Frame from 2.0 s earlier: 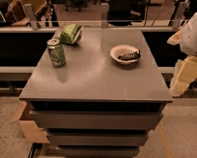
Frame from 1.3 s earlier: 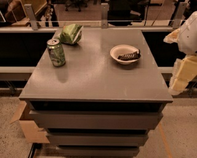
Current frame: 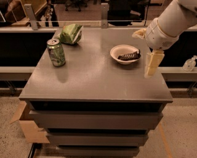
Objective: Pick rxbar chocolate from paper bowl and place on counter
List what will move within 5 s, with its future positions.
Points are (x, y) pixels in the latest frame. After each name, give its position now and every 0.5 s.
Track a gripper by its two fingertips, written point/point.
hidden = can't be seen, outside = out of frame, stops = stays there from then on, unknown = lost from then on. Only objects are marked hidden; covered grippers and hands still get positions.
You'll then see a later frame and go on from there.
white paper bowl: (125, 54) (125, 54) (125, 54) (125, 54) (125, 54) (125, 54) (125, 54) (125, 52) (126, 48) (124, 45) (120, 47)
black rxbar chocolate bar: (130, 56) (130, 56) (130, 56) (130, 56) (130, 56) (130, 56) (130, 56) (130, 53) (131, 44) (129, 40) (125, 42)
robot gripper with yellow fingers: (133, 36)/(147, 77) (133, 37)/(147, 77) (132, 39)/(146, 77) (132, 40)/(145, 77) (133, 41)/(145, 75) (134, 41)/(144, 73) (134, 47)/(140, 66) (136, 49)/(138, 56) (136, 39)/(138, 46) (134, 35)/(137, 42) (130, 37)/(133, 45)

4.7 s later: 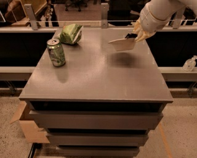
white paper bowl: (123, 44) (118, 48) (115, 51) (114, 54) (113, 54) (112, 55) (111, 56) stops
black rxbar chocolate bar: (128, 39) (123, 43) (120, 49) (118, 55) (117, 57) (116, 57) (115, 59) (114, 60) (114, 60) (114, 59) (114, 58)
robot gripper with yellow fingers: (134, 34)/(136, 41) (128, 39)/(131, 46) (125, 46)/(128, 53) (124, 53)/(126, 59) (123, 56)/(125, 62) (122, 54)/(126, 64) (119, 48)/(130, 71) (116, 41)/(134, 76) (116, 37)/(136, 74) (117, 38)/(134, 71) (119, 44)/(130, 64)

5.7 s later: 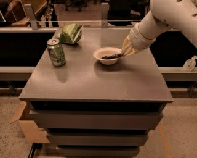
black rxbar chocolate bar: (113, 56) (114, 55) (115, 53) (115, 52) (115, 51) (115, 50) (114, 49) (114, 51) (115, 53) (115, 59) (115, 60)
robot gripper with yellow fingers: (122, 52)/(124, 56) (122, 50)/(125, 54) (123, 48)/(125, 52) (122, 46)/(125, 50) (121, 44)/(124, 48) (120, 42)/(123, 46) (119, 40)/(122, 44) (120, 43)/(123, 47) (122, 47)/(124, 51) (121, 39)/(134, 63) (127, 32)/(146, 69)

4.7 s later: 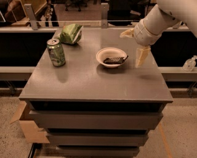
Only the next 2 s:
robot gripper with yellow fingers: (120, 36)/(137, 67) (132, 32)/(150, 69) (144, 25)/(160, 63) (155, 13)/(169, 55) (167, 2)/(178, 47)

